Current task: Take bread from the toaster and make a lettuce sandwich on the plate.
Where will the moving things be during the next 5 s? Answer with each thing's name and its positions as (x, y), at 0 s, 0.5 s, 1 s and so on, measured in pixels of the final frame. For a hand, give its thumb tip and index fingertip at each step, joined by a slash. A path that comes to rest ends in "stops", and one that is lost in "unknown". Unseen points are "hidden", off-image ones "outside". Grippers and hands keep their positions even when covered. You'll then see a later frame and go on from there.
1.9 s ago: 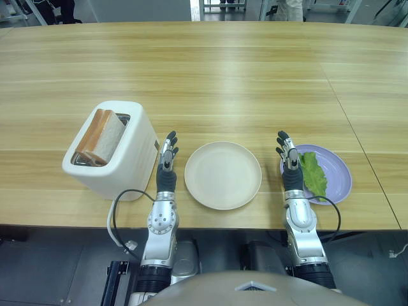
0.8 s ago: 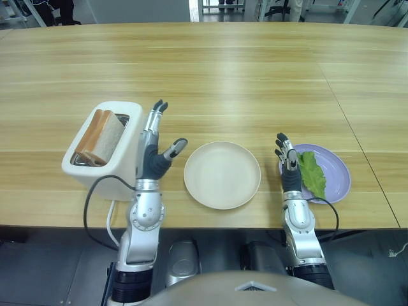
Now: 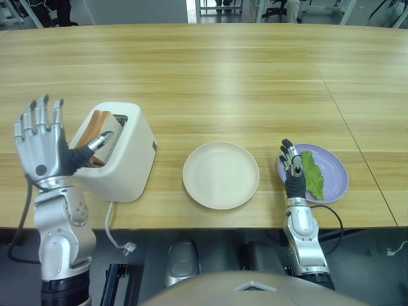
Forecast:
white bread slice: (99, 139) (99, 139) (99, 139) (96, 139) (94, 139) (98, 139) (100, 136) (85, 111) (64, 74) (164, 100) (216, 138)
white bread slice: (108, 140) (109, 140) (111, 140) (109, 140) (108, 140) (113, 140) (117, 140) (113, 140) stops
left robot hand: (112, 133)/(61, 100) (101, 139)/(51, 113) (99, 142)/(52, 119) (92, 145)/(63, 133) (86, 147)/(70, 141) (92, 143)/(78, 137) (95, 136)/(82, 131) (71, 109)/(55, 104) (38, 81)/(20, 77) (135, 97)/(128, 93) (192, 131)/(187, 130)
right robot hand: (296, 159)/(286, 140) (301, 161)/(290, 142) (307, 162)/(294, 142) (310, 161)/(297, 142) (311, 160)/(298, 142) (309, 159)/(296, 140) (306, 156)/(293, 137) (303, 157)/(291, 139) (302, 154)/(289, 136) (298, 150)/(286, 131) (288, 149)/(278, 124)

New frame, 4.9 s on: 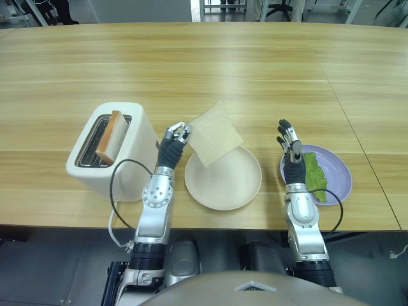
white bread slice: (214, 133) (224, 158) (224, 164) (223, 170) (223, 174) stops
green lettuce leaf: (309, 172) (309, 172) (309, 172) (309, 172) (309, 172) (308, 172) (307, 172) (307, 172) (306, 172) (306, 167) (306, 161)
left robot hand: (189, 127)/(184, 124) (204, 150)/(200, 150) (199, 141)/(195, 140) (194, 132)/(191, 130) (187, 132)/(184, 126) (179, 146)/(172, 132) (169, 153)/(160, 138) (170, 153)/(161, 138) (166, 152)/(159, 138) (166, 150)/(159, 137) (167, 148)/(160, 135)
right robot hand: (296, 144)/(283, 120) (258, 168)/(259, 136) (258, 168)/(259, 137) (258, 168)/(259, 139) (268, 165)/(275, 137) (291, 159)/(309, 132) (298, 163)/(316, 135) (290, 174)/(307, 147) (290, 180)/(308, 153) (297, 171)/(309, 151) (306, 160)/(311, 146)

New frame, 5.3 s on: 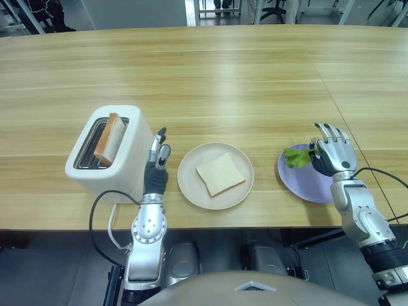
white bread slice: (221, 174) (217, 175) (213, 176) (213, 176) (213, 176) (211, 176) (208, 177) stops
green lettuce leaf: (306, 157) (274, 162) (249, 161) (245, 151) (232, 162) (221, 168) (213, 175) stops
beige plate: (216, 177) (212, 177) (208, 178) (208, 178) (208, 178) (207, 178) stops
left robot hand: (167, 147)/(161, 133) (173, 140)/(167, 127) (177, 135)/(171, 122) (175, 135)/(169, 123) (177, 134)/(173, 122) (188, 132)/(183, 119) (198, 129)/(194, 117) (187, 128)/(182, 112) (172, 127)/(164, 107) (156, 126)/(146, 102) (143, 136)/(121, 114)
right robot hand: (311, 153)/(312, 143) (277, 161)/(275, 149) (252, 162)/(248, 149) (252, 152)/(249, 141) (240, 164)/(235, 151) (226, 172)/(224, 158) (214, 184)/(217, 170) (238, 174)/(236, 159) (270, 160)/(261, 143) (302, 145)/(287, 127) (300, 147)/(285, 129)

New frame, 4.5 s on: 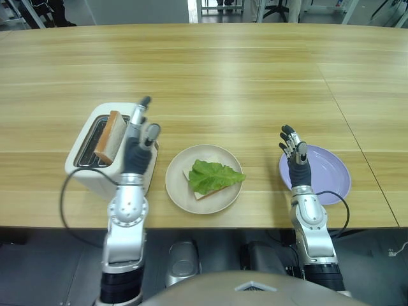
white bread slice: (113, 140) (113, 140) (113, 140) (109, 139) (103, 134) (84, 105) (115, 99) (178, 118) (215, 158) stops
left robot hand: (156, 126)/(146, 102) (143, 136)/(121, 114) (131, 145)/(96, 125) (117, 143)/(89, 130) (100, 135)/(81, 127) (73, 108)/(50, 103) (99, 100)/(79, 94) (159, 112)/(147, 106) (201, 148)/(194, 144) (202, 153)/(195, 150) (202, 151)/(195, 147)
right robot hand: (302, 145)/(287, 127) (300, 147)/(285, 129) (298, 149)/(283, 132) (295, 151)/(280, 133) (291, 153)/(278, 135) (287, 153)/(274, 136) (280, 154)/(273, 130) (268, 159)/(268, 123) (242, 180)/(242, 131) (230, 189)/(217, 151) (228, 181)/(213, 149)

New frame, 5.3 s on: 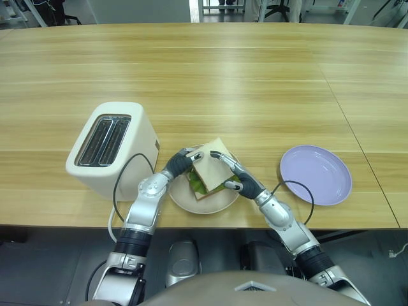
left robot hand: (203, 154)/(196, 150) (196, 137)/(192, 133) (189, 124)/(172, 111) (176, 111)/(158, 92) (177, 109)/(158, 88) (164, 118)/(160, 96) (188, 173)/(188, 161) (194, 215)/(197, 203) (192, 228)/(194, 215) (193, 224)/(194, 213) (195, 213)/(196, 203)
right robot hand: (226, 184)/(211, 154) (224, 194)/(216, 164) (225, 193)/(217, 164) (217, 202)/(215, 169) (216, 202)/(218, 167) (257, 168)/(245, 137) (256, 176)/(249, 163) (242, 203)/(238, 194) (233, 216)/(231, 205) (229, 214)/(227, 204) (226, 205)/(224, 197)

